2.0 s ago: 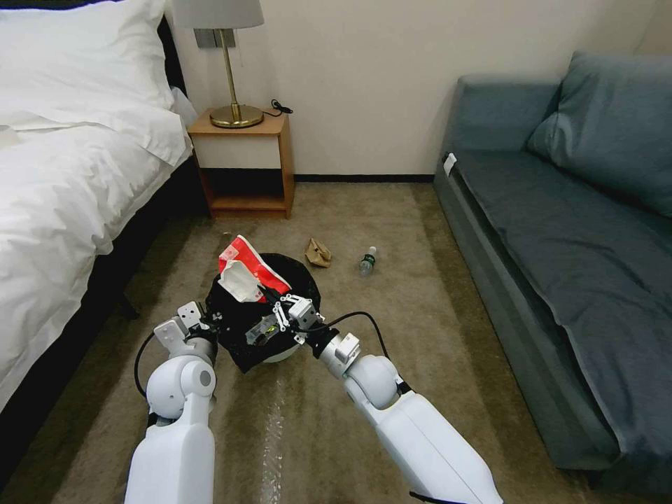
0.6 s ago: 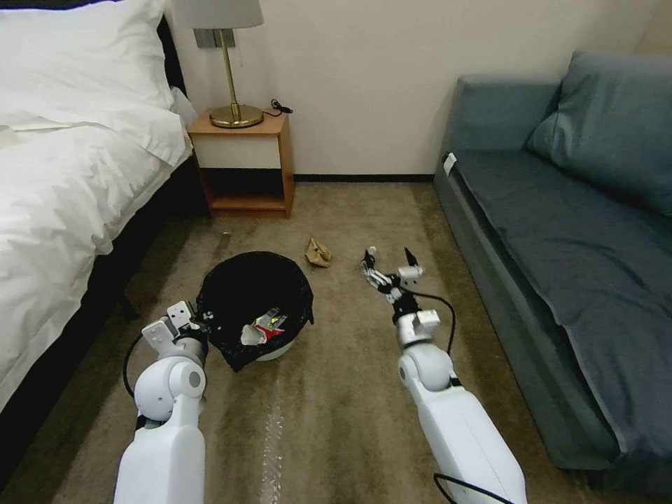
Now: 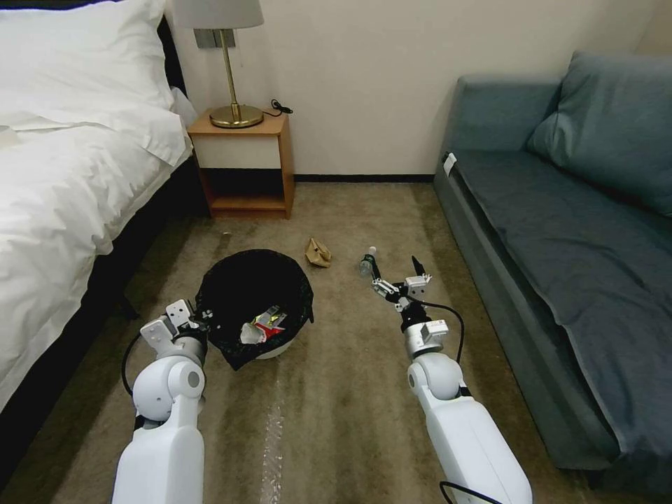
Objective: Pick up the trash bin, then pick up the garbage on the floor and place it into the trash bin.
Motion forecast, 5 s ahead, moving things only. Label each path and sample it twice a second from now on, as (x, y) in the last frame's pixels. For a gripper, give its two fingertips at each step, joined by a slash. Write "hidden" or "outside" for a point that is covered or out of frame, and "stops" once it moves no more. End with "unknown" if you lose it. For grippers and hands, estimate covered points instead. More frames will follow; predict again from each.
white trash bin with black liner: (256, 306) (257, 305) (254, 304) (251, 302) (250, 302) (249, 302) (247, 302) (244, 301) (242, 300) stops
red and white wrapper: (261, 332) (263, 331) (259, 331) (258, 330) (257, 330) (256, 330) (254, 329) (252, 329) (249, 328) stops
clear plastic bottle with green label: (368, 261) (368, 264) (369, 277) (372, 295) (373, 306) (375, 321) (376, 330) stops
crumpled brown paper bag: (318, 253) (318, 255) (317, 268) (317, 284) (316, 294) (316, 307) (315, 315) stops
silver and yellow wrapper: (269, 318) (270, 317) (267, 317) (265, 316) (264, 316) (263, 315) (262, 315) (259, 314) (257, 313) stops
robot's left gripper: (209, 310)/(210, 309) (210, 309)/(211, 309) (207, 309)/(208, 309) (205, 307)/(206, 307) (204, 307)/(205, 306) (204, 308)/(205, 307) (202, 308)/(203, 307) (198, 307)/(200, 306) (195, 306)/(196, 305) stops
robot's right gripper: (413, 259)/(374, 263) (417, 257)/(378, 262) (414, 262)/(376, 267) (408, 262)/(369, 271) (403, 265)/(364, 275) (404, 265)/(366, 275) (404, 266)/(365, 277) (402, 262)/(363, 272) (384, 266)/(350, 269) (389, 267)/(356, 267) (392, 289)/(361, 287)

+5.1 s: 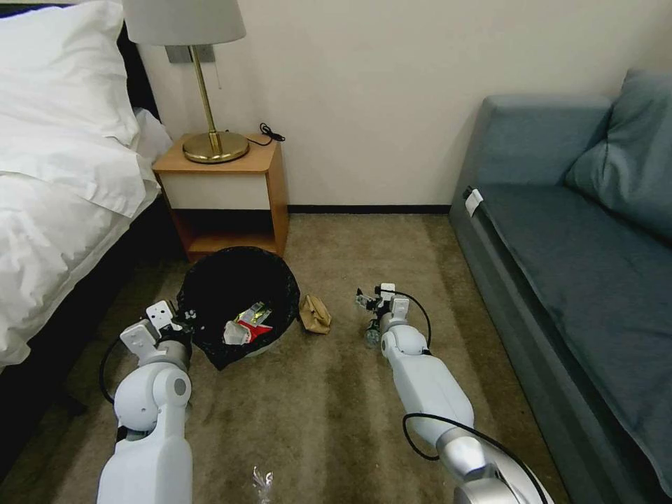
clear plastic bottle with green label: (376, 330) (376, 330) (376, 330) (376, 330) (376, 330) (376, 330) (376, 330) (376, 330) (376, 330) (375, 327) (377, 315)
robot's right gripper: (390, 295)/(360, 293) (398, 310)/(369, 306) (397, 317)/(368, 314) (392, 321)/(363, 321) (391, 328)/(363, 328) (390, 329)/(362, 329) (388, 334)/(361, 334) (389, 336)/(362, 336) (389, 337)/(363, 336) (381, 337)/(371, 337) (382, 331)/(374, 331)

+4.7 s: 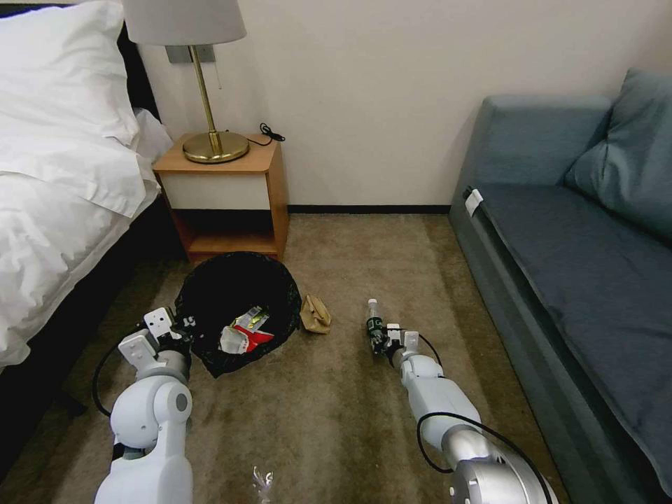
white trash bin with black liner: (237, 310) (237, 309) (242, 310) (245, 311) (246, 309) (248, 308) (250, 308) (251, 308) (249, 307) (242, 305) (232, 302)
red and white wrapper: (244, 339) (245, 337) (248, 338) (250, 339) (252, 337) (254, 335) (256, 336) (257, 334) (257, 330) (253, 325) (245, 322)
clear plastic bottle with green label: (375, 324) (378, 309) (381, 277) (371, 246) (332, 243) (293, 241) (264, 260) (255, 303) (254, 336) (243, 336) (233, 335)
silver and yellow wrapper: (250, 320) (251, 318) (254, 320) (256, 322) (258, 320) (260, 319) (261, 319) (264, 318) (265, 315) (259, 313) (251, 311)
robot's left gripper: (189, 314)/(190, 313) (190, 313)/(191, 312) (194, 313)/(195, 313) (197, 314)/(198, 314) (200, 313)/(201, 313) (202, 312)/(203, 311) (203, 312)/(204, 312) (204, 312)/(205, 312) (204, 311)/(205, 310) (195, 311)/(196, 310) (185, 310)/(186, 309)
robot's right gripper: (380, 336)/(373, 336) (382, 323)/(374, 323) (384, 289)/(376, 290) (375, 263)/(365, 265) (346, 249)/(335, 254) (309, 262)/(298, 268) (274, 285)/(264, 293) (277, 286)/(253, 307) (286, 279)/(249, 310) (304, 249)/(265, 272) (365, 223)/(327, 228)

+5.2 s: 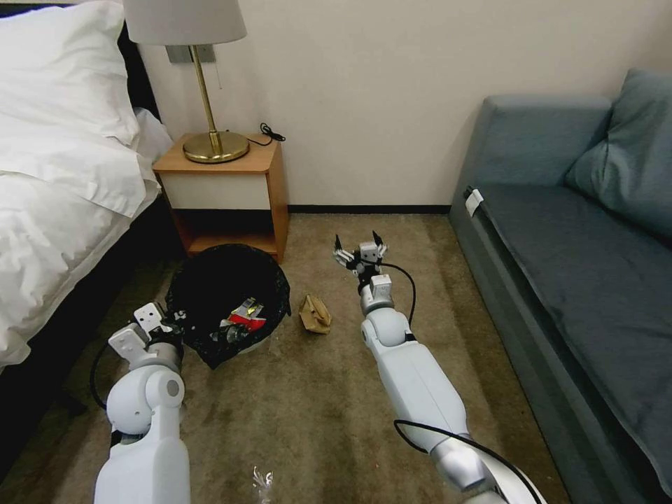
crumpled brown paper bag: (315, 315) (315, 315) (315, 315) (315, 315) (315, 315) (315, 315) (315, 315) (315, 316) (314, 323) (313, 328) (314, 328)
robot's right gripper: (375, 237)/(339, 240) (363, 266)/(330, 272) (357, 300)/(328, 308) (343, 313)/(316, 324) (329, 319)/(303, 333) (320, 325)/(295, 341) (326, 321)/(300, 336) (330, 321)/(304, 336) (331, 322)/(305, 337) (326, 329)/(301, 346) (327, 330)/(302, 348)

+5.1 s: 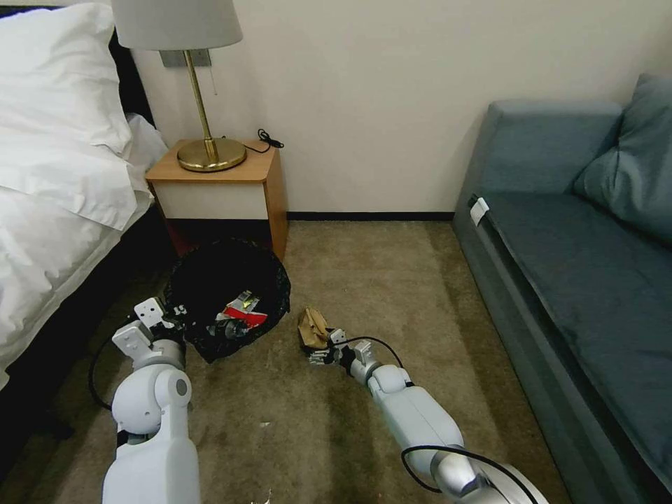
white trash bin with black liner: (227, 297) (229, 295) (229, 295) (228, 297) (229, 297) (230, 296) (231, 295) (232, 295) (235, 298) (241, 301) (247, 305)
red and white wrapper: (242, 316) (243, 314) (243, 315) (243, 317) (243, 316) (244, 315) (245, 314) (246, 314) (250, 316) (254, 320) (260, 325)
clear plastic bottle with green label: (228, 328) (230, 326) (229, 326) (229, 328) (229, 327) (230, 326) (231, 325) (233, 326) (237, 328) (242, 332) (248, 336)
crumpled brown paper bag: (314, 329) (311, 341) (312, 344) (313, 345) (313, 346) (311, 346) (310, 342) (318, 324) (347, 295) (370, 253) (335, 225)
silver and yellow wrapper: (244, 303) (245, 302) (244, 302) (244, 304) (245, 303) (246, 302) (247, 301) (250, 302) (254, 304) (259, 308) (264, 312)
robot's left gripper: (179, 303)/(180, 302) (180, 302)/(181, 301) (180, 302)/(181, 302) (179, 304)/(180, 303) (180, 303)/(181, 302) (180, 302)/(181, 302) (181, 302)/(182, 301) (183, 302)/(184, 301) (188, 303)/(189, 303) (194, 307)/(195, 306) (202, 311)/(203, 310)
robot's right gripper: (328, 330)/(303, 348) (326, 333)/(302, 351) (327, 342)/(302, 360) (329, 346)/(305, 365) (324, 351)/(312, 360) (318, 356)/(318, 356) (319, 350)/(318, 350) (328, 333)/(328, 333) (363, 310)/(363, 310) (388, 257)/(387, 257) (339, 251)/(339, 251)

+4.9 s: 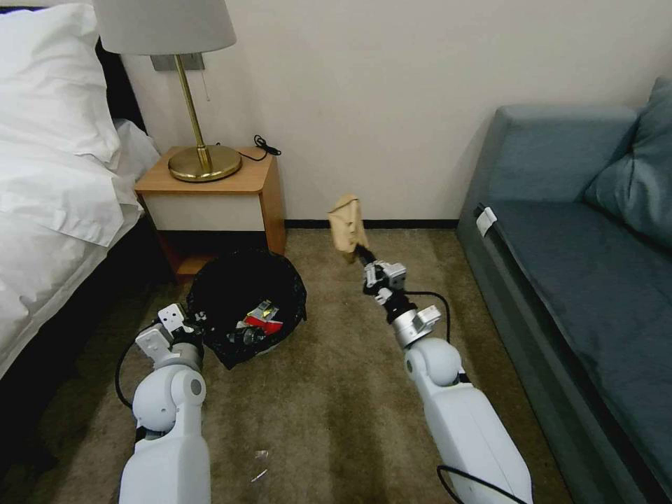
white trash bin with black liner: (247, 305) (248, 307) (250, 306) (252, 303) (251, 306) (251, 308) (243, 312) (237, 317) (229, 318) (225, 318) (224, 318)
red and white wrapper: (259, 324) (260, 325) (262, 324) (262, 322) (259, 324) (256, 325) (251, 328) (247, 333) hidden hidden hidden
crumpled brown paper bag: (348, 226) (287, 223) (256, 266) (248, 275) (259, 299) (270, 322) (265, 322) (258, 325) (250, 325) (245, 323) (244, 321)
robot's left gripper: (201, 310)/(202, 310) (202, 311)/(203, 310) (205, 309)/(206, 308) (206, 307)/(207, 307) (206, 307)/(207, 307) (204, 313)/(206, 313) (198, 320)/(199, 320) (196, 327)/(196, 326) (191, 328)/(197, 322) (179, 333)/(203, 314) (171, 329)/(205, 305)
robot's right gripper: (355, 249)/(355, 249) (299, 256)/(299, 256) (276, 288)/(276, 288) (268, 298)/(268, 298) (276, 289)/(256, 307) (315, 244)/(276, 270) (399, 239)/(358, 254) (415, 259)/(374, 273) (419, 271)/(378, 285) (413, 271)/(373, 287) (410, 274)/(371, 288)

